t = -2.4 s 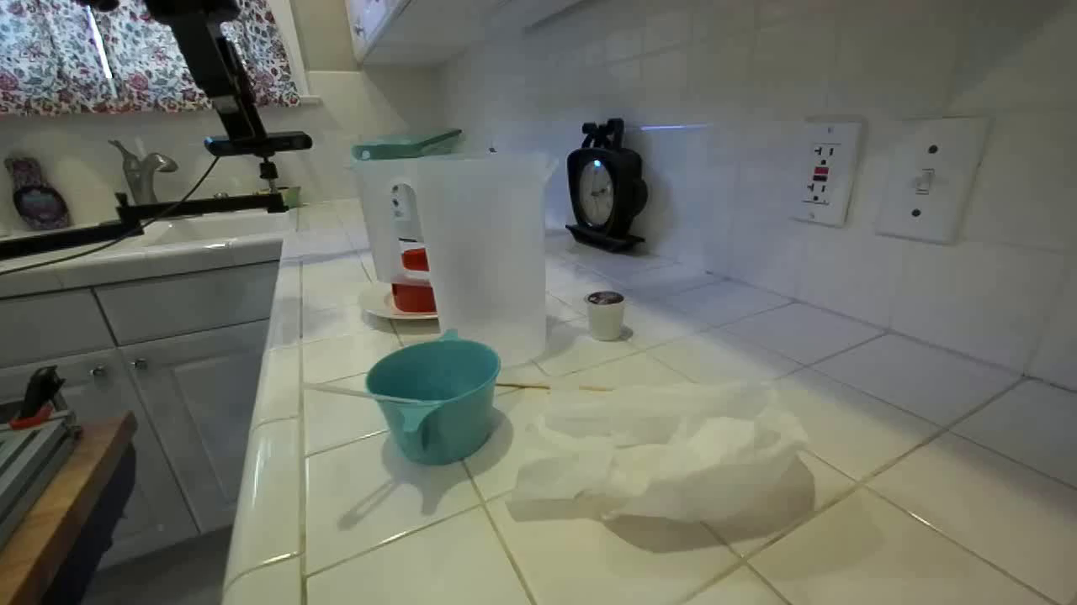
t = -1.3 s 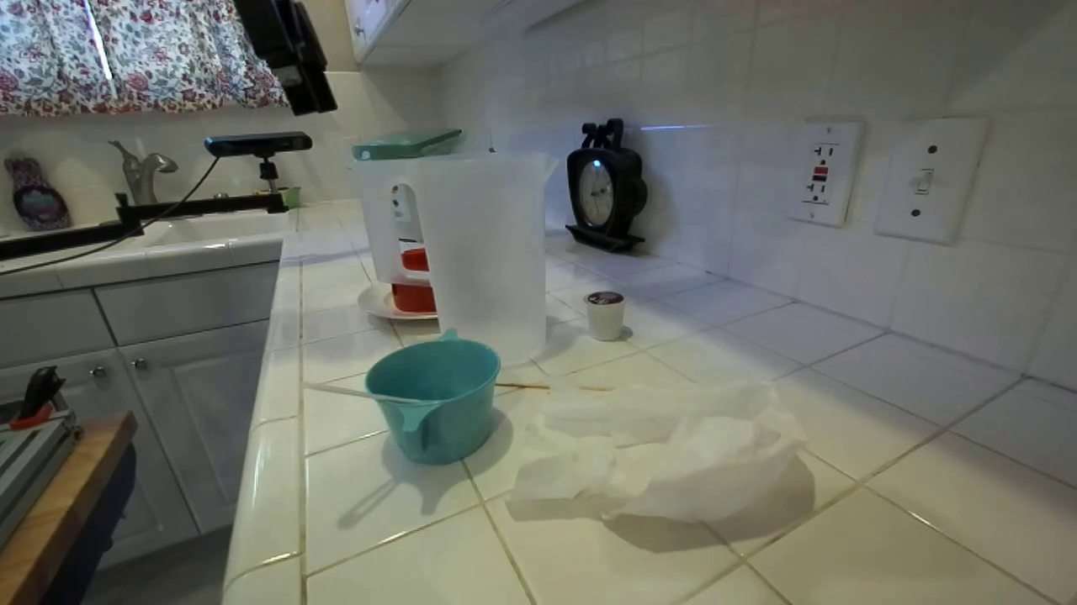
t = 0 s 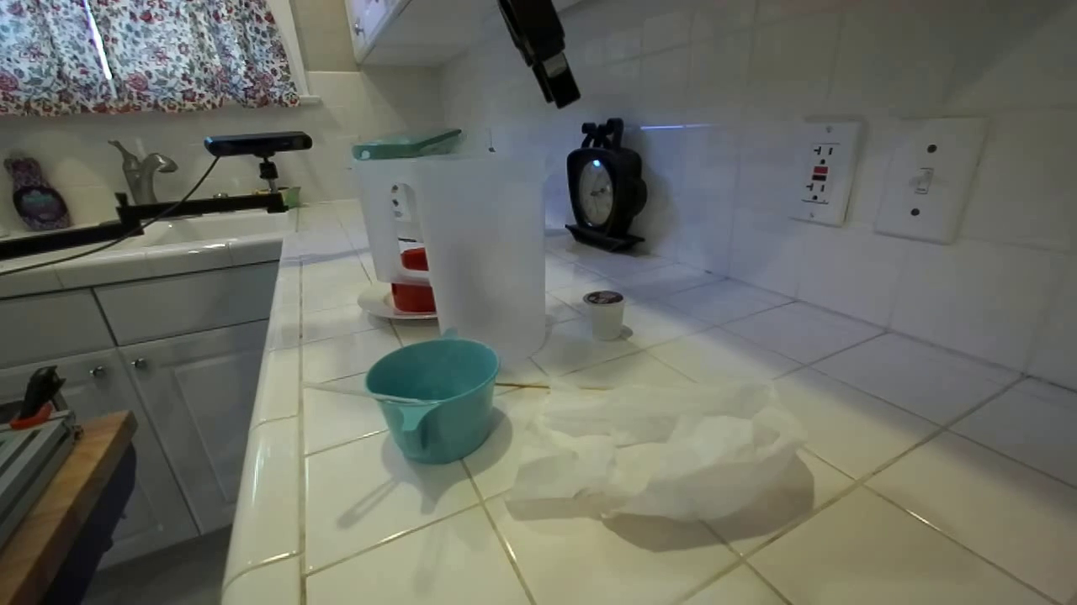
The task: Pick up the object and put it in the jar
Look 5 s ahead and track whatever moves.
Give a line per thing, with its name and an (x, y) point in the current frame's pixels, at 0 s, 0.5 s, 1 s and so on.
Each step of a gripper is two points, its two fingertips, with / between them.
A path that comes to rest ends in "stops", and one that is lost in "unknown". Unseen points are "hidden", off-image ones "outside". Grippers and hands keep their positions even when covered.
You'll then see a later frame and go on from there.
gripper: (571, 102)/(559, 98) (574, 97)/(561, 94) (588, 99)/(574, 95) (606, 118)/(596, 108) (603, 158)/(601, 139) (605, 162)/(596, 143) (603, 153)/(578, 138) (580, 196)/(575, 160) (580, 232)/(588, 178) (612, 249)/(616, 194) (628, 256)/(626, 205)

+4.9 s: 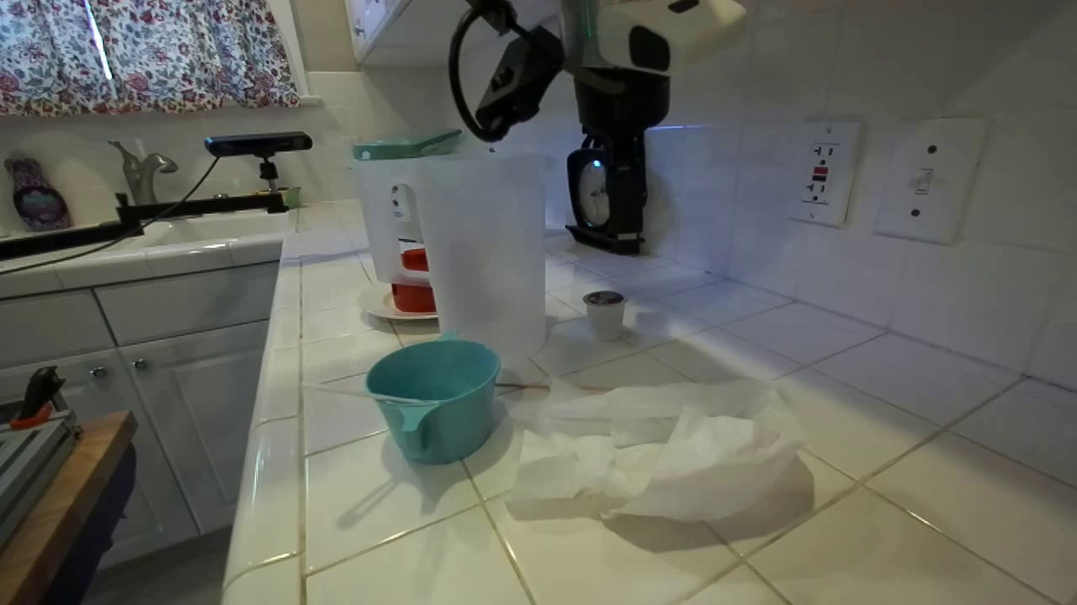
white coffee pod with dark lid: (606, 314) (606, 314) (606, 314) (606, 314) (606, 314) (606, 314) (606, 314) (609, 309) (614, 284) (618, 250) (618, 197)
gripper: (630, 255)/(628, 203) (618, 277)/(614, 228) (614, 304)/(609, 256) (615, 312)/(611, 266) (618, 315)/(614, 269) (612, 325)/(609, 280) (607, 326)/(606, 282) (608, 318)/(607, 293) (619, 287)/(617, 263) (615, 262)/(615, 236) (618, 204)/(618, 176)

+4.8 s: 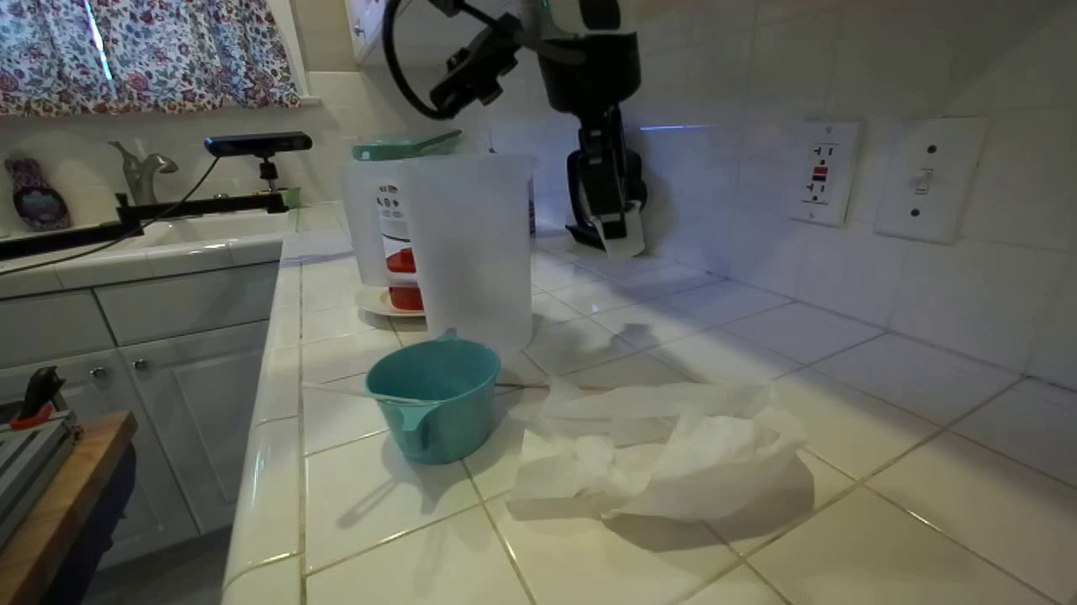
white coffee pod with dark lid: (621, 232) (604, 146) (550, 78) (487, 68) (449, 111) (449, 154) (456, 182) hidden hidden hidden hidden
gripper: (617, 238)/(618, 210) (604, 153)/(603, 126) (547, 69)/(545, 49) (478, 65)/(475, 47) (440, 114)/(439, 95) (445, 164)/(445, 145) (456, 194)/(456, 175) (457, 195)/(455, 175) (457, 189)/(453, 158) (467, 142)/(459, 117) (427, 71)/(417, 63)

